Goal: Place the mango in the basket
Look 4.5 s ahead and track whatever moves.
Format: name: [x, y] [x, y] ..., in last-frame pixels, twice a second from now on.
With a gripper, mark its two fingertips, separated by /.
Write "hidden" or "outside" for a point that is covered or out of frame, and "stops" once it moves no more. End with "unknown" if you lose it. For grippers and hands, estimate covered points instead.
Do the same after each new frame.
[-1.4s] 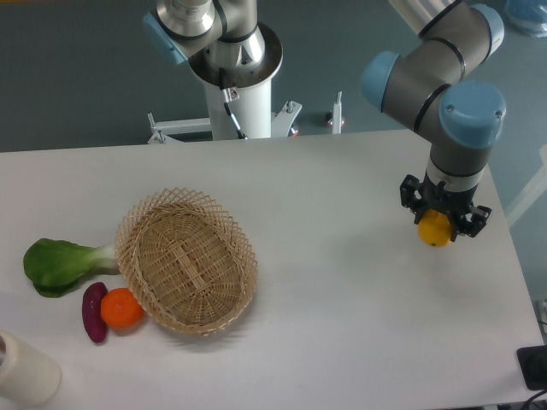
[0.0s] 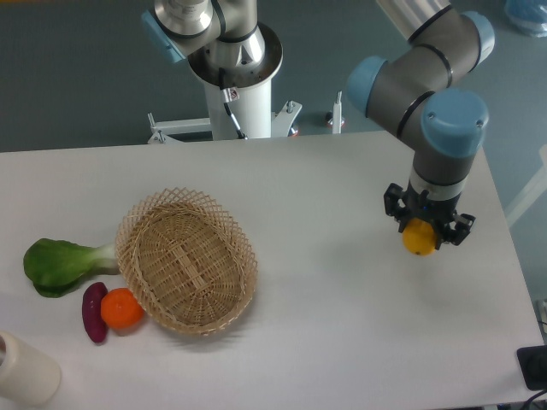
yellow mango: [422, 231] [388, 244] [326, 258] [264, 272] [225, 272] [212, 277] stops
gripper: [431, 242]/[411, 233] [404, 255]/[384, 246] [348, 275]/[329, 266] [270, 291]/[252, 281] [219, 286]/[201, 275] [225, 298]/[188, 276] [250, 292]/[209, 271] [328, 283]/[280, 267] [405, 256]/[356, 240] [434, 249]/[386, 230]

